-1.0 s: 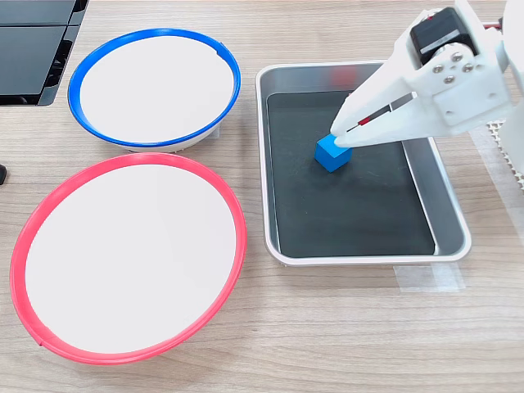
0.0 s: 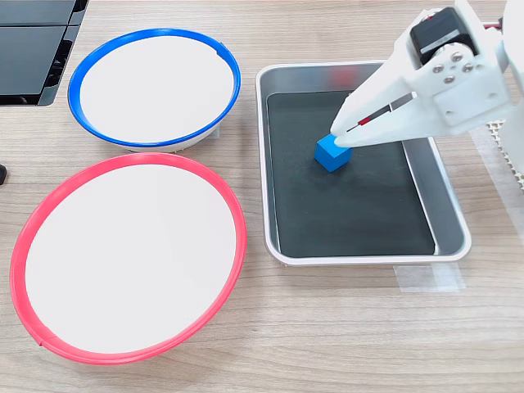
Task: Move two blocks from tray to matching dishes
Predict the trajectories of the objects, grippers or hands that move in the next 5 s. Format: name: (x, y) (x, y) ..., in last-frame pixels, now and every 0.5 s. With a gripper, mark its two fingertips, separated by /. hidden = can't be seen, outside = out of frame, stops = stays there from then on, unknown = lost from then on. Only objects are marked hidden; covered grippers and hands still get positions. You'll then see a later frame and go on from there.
blue cube: (333, 151) (333, 151) (334, 151) (314, 126) (203, 46) (151, 98) (141, 109) stops
red cube: (358, 111) (358, 111) (358, 111) hidden (358, 111) (358, 111) (358, 111) (330, 108) (285, 104) (239, 100) (194, 139)
gripper: (318, 138)/(318, 137) (375, 116)/(366, 116) (353, 133)/(327, 144) (345, 144)/(343, 146) (211, 60)/(208, 59) (199, 79)/(181, 75) (364, 73)/(364, 73) (382, 93)/(357, 85) (381, 114)/(355, 109) (320, 86)/(316, 85) (187, 231)/(183, 233)

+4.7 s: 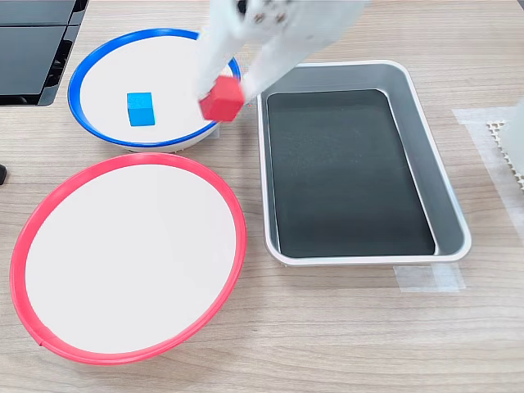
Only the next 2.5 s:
red cube: (221, 98) (177, 166) (132, 233) (106, 273) stops
gripper: (233, 117)/(229, 116) (181, 247)/(132, 275) (255, 86)/(255, 85) (306, 124)/(305, 124) (318, 132)/(318, 132) (318, 132)/(318, 132)

